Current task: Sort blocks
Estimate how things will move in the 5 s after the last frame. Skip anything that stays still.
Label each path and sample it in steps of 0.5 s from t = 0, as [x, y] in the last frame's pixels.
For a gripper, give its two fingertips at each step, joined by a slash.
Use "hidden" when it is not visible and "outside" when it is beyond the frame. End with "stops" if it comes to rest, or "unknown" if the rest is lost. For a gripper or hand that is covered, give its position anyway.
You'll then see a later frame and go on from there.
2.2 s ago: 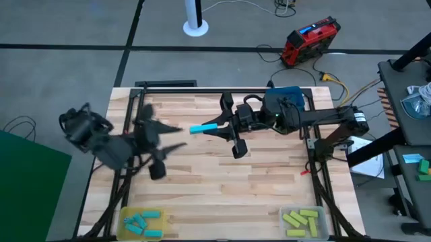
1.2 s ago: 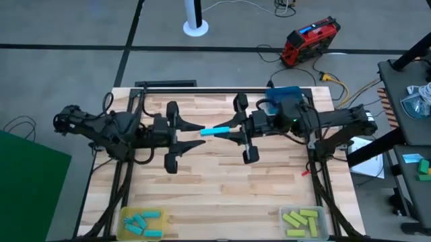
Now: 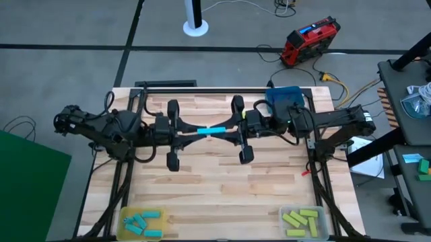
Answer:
teal block: [211, 130] [172, 158] [136, 218] hidden hidden hidden [150, 225] stops
left gripper: [207, 128]/[207, 135] [172, 155]/[170, 161] [139, 217]/[132, 218] [147, 221]/[142, 225] [147, 220]/[145, 226] [146, 219]/[148, 227] [148, 212]/[153, 222] [159, 183]/[163, 192] [170, 155]/[173, 162] [171, 152]/[174, 159] [172, 147]/[176, 153]
right gripper: [209, 127]/[209, 134] [225, 114]/[224, 126] [224, 112]/[223, 123] [221, 115]/[219, 126] [221, 114]/[219, 124] [221, 113]/[219, 123] [224, 110]/[221, 120] [236, 104]/[231, 111] [248, 97]/[242, 102] [249, 106]/[241, 109] [249, 115]/[241, 117]

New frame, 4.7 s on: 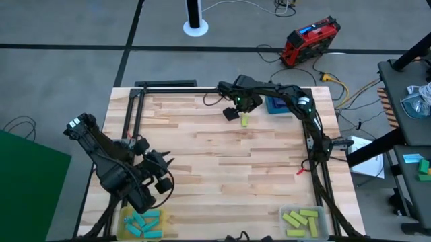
lime green block: [244, 120] [244, 120] [244, 120] [244, 120] [244, 120] [260, 145] [276, 170] [287, 195] [292, 222] stops
left gripper: [171, 151]/[174, 158] [173, 144]/[177, 150] [173, 143]/[177, 150] [173, 143]/[177, 150] [173, 143]/[177, 149] [174, 138]/[178, 145] [175, 134]/[179, 140] [175, 131]/[179, 137] stops
right gripper: [250, 110]/[241, 112] [249, 119]/[240, 121] [249, 119]/[240, 120] [247, 120]/[241, 121] [246, 120]/[241, 121] [261, 143]/[258, 147] [275, 167]/[276, 173] [287, 192]/[288, 199] [296, 220]/[292, 225] stops

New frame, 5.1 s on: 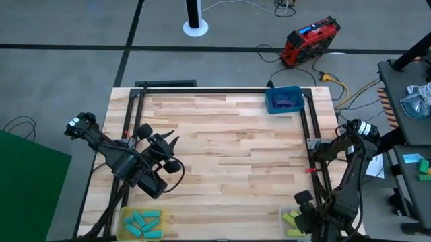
left gripper: [175, 130]/[180, 136] [175, 130]/[180, 136] [175, 128]/[180, 134] [175, 126]/[181, 132] [175, 128]/[181, 133] [176, 129]/[181, 134] [175, 118]/[182, 123] [184, 123]/[189, 129] [193, 127]/[197, 134] [201, 131]/[204, 140] [207, 122]/[206, 130]
right gripper: [296, 219]/[290, 227] [288, 212]/[286, 221] [275, 198]/[275, 207] [251, 175]/[253, 183] [239, 161]/[240, 166] [227, 148]/[228, 150] [240, 121]/[240, 122] [247, 119]/[247, 120] [253, 117]/[253, 118] [260, 114]/[260, 116] [268, 117]/[268, 119]

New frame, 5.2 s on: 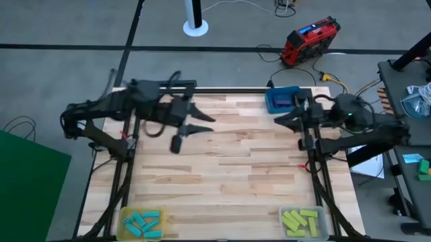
left gripper: [216, 120]/[214, 130] [212, 113]/[209, 122] [190, 108]/[188, 116] [179, 109]/[176, 117] [174, 115]/[172, 122] [173, 121]/[171, 128] [169, 123]/[166, 129] [151, 122]/[148, 128] [148, 122]/[145, 129] [156, 122]/[153, 129] [153, 130]/[149, 136]
right gripper: [273, 120]/[273, 121] [286, 115]/[286, 116] [287, 114]/[287, 116] [292, 119]/[292, 121] [298, 127]/[298, 129] [291, 135]/[291, 137] [282, 138]/[282, 140] [278, 137]/[278, 139] [276, 134]/[276, 136] [274, 130]/[274, 132] [274, 130]/[274, 132]

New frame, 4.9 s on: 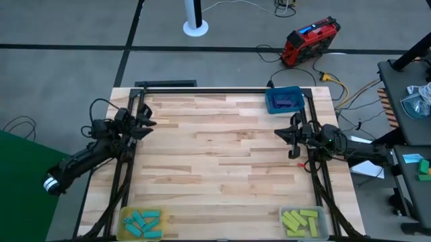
left gripper: [157, 123]/[154, 130] [135, 156]/[130, 162] [146, 136]/[145, 142] [157, 116]/[159, 121] [162, 117]/[165, 122] [166, 123]/[168, 129] [170, 129]/[171, 136] stops

